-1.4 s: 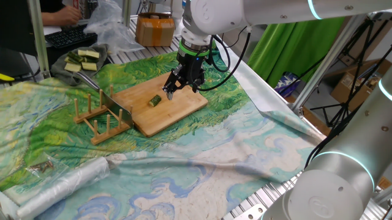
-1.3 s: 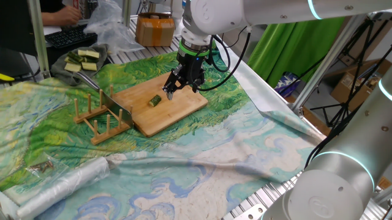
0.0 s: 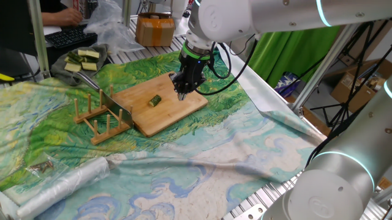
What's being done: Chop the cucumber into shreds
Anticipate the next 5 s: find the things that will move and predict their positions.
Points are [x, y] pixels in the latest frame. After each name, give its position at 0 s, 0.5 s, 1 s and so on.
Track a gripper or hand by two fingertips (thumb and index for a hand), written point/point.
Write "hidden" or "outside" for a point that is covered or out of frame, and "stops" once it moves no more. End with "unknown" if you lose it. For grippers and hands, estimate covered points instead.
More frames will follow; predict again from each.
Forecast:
human hand: [79, 16]/[82, 20] [69, 16]/[71, 20] [59, 17]/[59, 21] [53, 17]/[52, 22] stops
gripper: [179, 99]/[182, 99] [175, 98]/[175, 98] [162, 90]/[162, 90] [148, 85]/[148, 85] [144, 86]/[144, 86] [144, 86]/[144, 86] [144, 86]/[144, 86] [141, 86]/[144, 86] [115, 87]/[129, 83] [107, 90]/[117, 87] [107, 94]/[117, 91]

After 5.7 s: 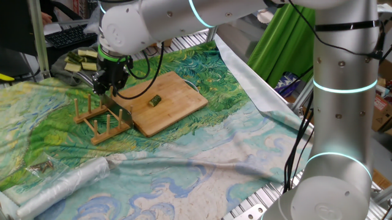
steel cleaver: [108, 101] [108, 101] [108, 101] [108, 101] [108, 101] [108, 102] [108, 102] [108, 99] [108, 91] [113, 79] [125, 72]
gripper: [103, 98]/[113, 95] [102, 100]/[112, 97] [102, 102]/[112, 99] [102, 104]/[112, 100] [104, 107]/[114, 103] [107, 107]/[112, 105] [109, 106]/[110, 106] [107, 103]/[108, 103] [107, 95]/[108, 95] [111, 79]/[112, 79] [126, 70]/[126, 70]

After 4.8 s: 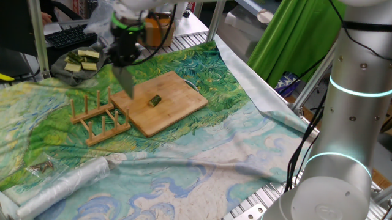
steel cleaver: [119, 72] [134, 71] [145, 75] [148, 83] [148, 85] [150, 89] [151, 90] stops
gripper: [120, 72]/[121, 72] [134, 71]/[134, 71] [144, 76]/[144, 75] [147, 84]/[148, 84] [148, 87]/[149, 87] [150, 89]/[150, 89] [150, 90]/[150, 90] [149, 95]/[150, 95] [150, 95]/[150, 95] [150, 94]/[150, 94] [151, 91]/[151, 91]

